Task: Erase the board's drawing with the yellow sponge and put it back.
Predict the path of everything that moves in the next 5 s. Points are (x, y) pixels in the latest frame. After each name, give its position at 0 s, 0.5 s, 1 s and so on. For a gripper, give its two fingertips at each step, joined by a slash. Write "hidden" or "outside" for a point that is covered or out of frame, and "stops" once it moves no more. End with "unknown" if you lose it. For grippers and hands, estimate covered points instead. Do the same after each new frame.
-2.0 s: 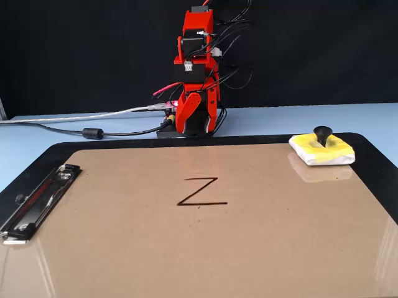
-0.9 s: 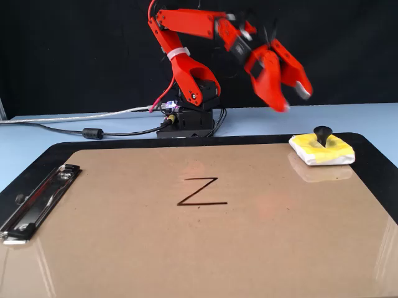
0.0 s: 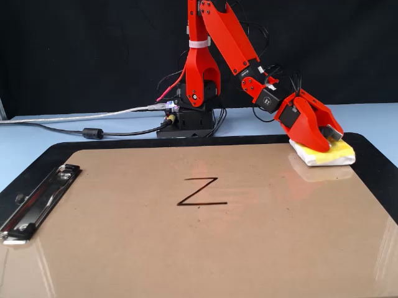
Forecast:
yellow sponge with black knob: (323, 149) (319, 150) (198, 128) (189, 159) (180, 189) (181, 192) (182, 196) (183, 199) (184, 164) (171, 189) (202, 161)
red robot gripper: (328, 150)/(341, 138) (323, 151)/(333, 143) (185, 127)/(205, 126) (176, 157)/(195, 156) (167, 186)/(186, 187) (169, 191)/(186, 191) (171, 196)/(186, 196) (172, 201)/(185, 201) (174, 166)/(185, 166) (158, 190)/(169, 190) (198, 162)/(208, 161)

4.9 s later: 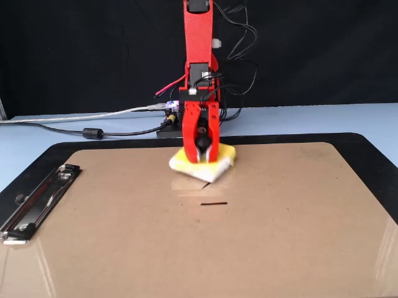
yellow sponge with black knob: (202, 161) (204, 159) (207, 204) (210, 171) (236, 199) (211, 158) (218, 183) (313, 131) (320, 151) stops
red robot gripper: (197, 162)/(208, 161) (199, 160)/(210, 160) (203, 204)/(215, 204) (206, 173)/(218, 173) (235, 203)/(248, 202) (207, 160)/(217, 160) (213, 188)/(225, 187) (323, 135)/(333, 127) (331, 157)/(341, 149) (305, 119)/(330, 104) (178, 114)/(209, 115)

